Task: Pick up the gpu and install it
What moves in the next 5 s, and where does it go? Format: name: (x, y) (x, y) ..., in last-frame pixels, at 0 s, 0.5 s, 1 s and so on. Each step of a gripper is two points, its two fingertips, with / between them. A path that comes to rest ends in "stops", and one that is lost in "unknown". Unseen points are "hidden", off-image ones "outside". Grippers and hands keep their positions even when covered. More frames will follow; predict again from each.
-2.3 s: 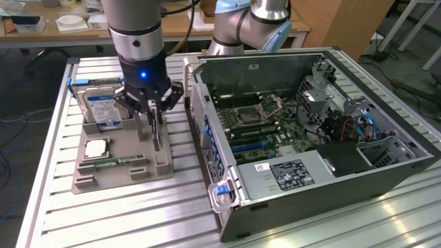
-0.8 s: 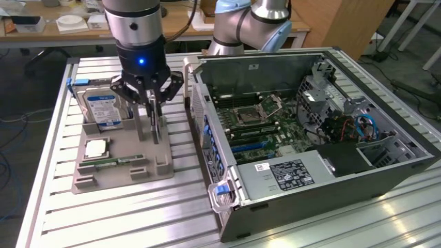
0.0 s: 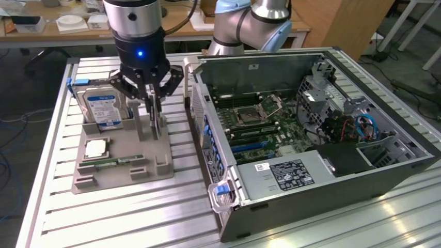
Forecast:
graphics card: (154, 112) (154, 111) (154, 109) (154, 108) (154, 105) (154, 103) (154, 100) (153, 97) (152, 94) (152, 90) (152, 87)
gripper: (159, 111)/(151, 112) (158, 109)/(150, 109) (158, 108)/(150, 109) (158, 107)/(150, 108) (158, 104)/(150, 105) (158, 103)/(150, 104) (158, 101)/(149, 101) (157, 96)/(149, 97) (157, 93)/(148, 94) (157, 91)/(148, 91) (156, 87)/(147, 88)

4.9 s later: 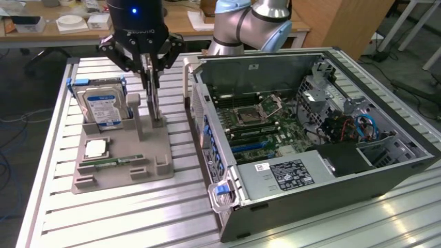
graphics card: (152, 87) (152, 84) (154, 82) (155, 80) (156, 78) (156, 76) (159, 74) (163, 74) (168, 73) (172, 73) (176, 73)
gripper: (156, 88)/(147, 88) (157, 84)/(148, 85) (158, 82)/(149, 83) (160, 82)/(151, 82) (161, 80)/(151, 80) (161, 77)/(151, 78) (162, 75)/(153, 76) (166, 75)/(157, 75) (171, 75)/(162, 75) (175, 74)/(166, 75) (179, 74)/(170, 74)

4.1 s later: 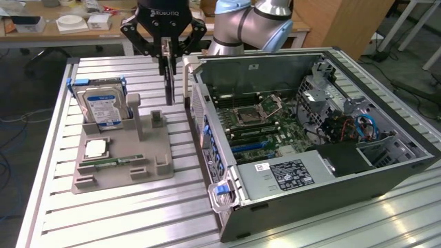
graphics card: (169, 73) (173, 73) (177, 73) (180, 72) (184, 72) (188, 72) (192, 72) (195, 72) (198, 71) (202, 71) (205, 71)
gripper: (172, 75)/(163, 75) (176, 74)/(167, 75) (180, 74)/(171, 74) (183, 74)/(174, 74) (186, 73)/(177, 74) (189, 73)/(181, 73) (193, 73)/(184, 73) (196, 73)/(188, 73) (200, 72)/(191, 73) (203, 72)/(194, 72) (206, 72)/(198, 72)

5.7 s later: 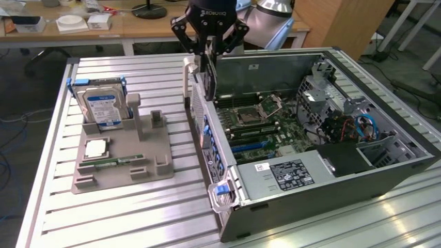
graphics card: (210, 70) (214, 70) (217, 70) (220, 70) (224, 70) (227, 69) (231, 69) (234, 69) (238, 69) (241, 68) (244, 68)
gripper: (210, 71)/(202, 72) (214, 71)/(206, 71) (217, 71)/(209, 71) (221, 71)/(213, 71) (224, 70)/(216, 71) (228, 70)/(220, 70) (231, 70)/(223, 70) (234, 70)/(226, 70) (237, 69)/(229, 69) (240, 69)/(232, 69) (243, 69)/(236, 69)

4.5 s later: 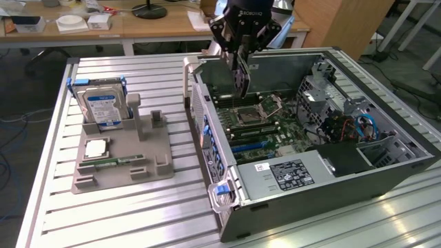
graphics card: (241, 68) (244, 68) (248, 68) (251, 68) (254, 68) (257, 68) (260, 67) (264, 67) (267, 67) (271, 67) (274, 66)
gripper: (240, 69)/(232, 69) (243, 69)/(236, 69) (246, 69)/(239, 69) (250, 68)/(242, 68) (253, 68)/(246, 68) (256, 68)/(249, 68) (260, 67)/(253, 68) (263, 67)/(256, 67) (267, 67)/(260, 67) (270, 67)/(263, 67) (274, 66)/(267, 67)

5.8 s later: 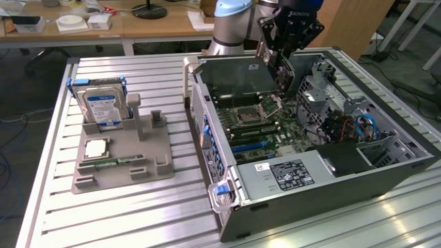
gripper: (280, 66)/(273, 66) (285, 66)/(278, 66) (288, 65)/(281, 65) stops

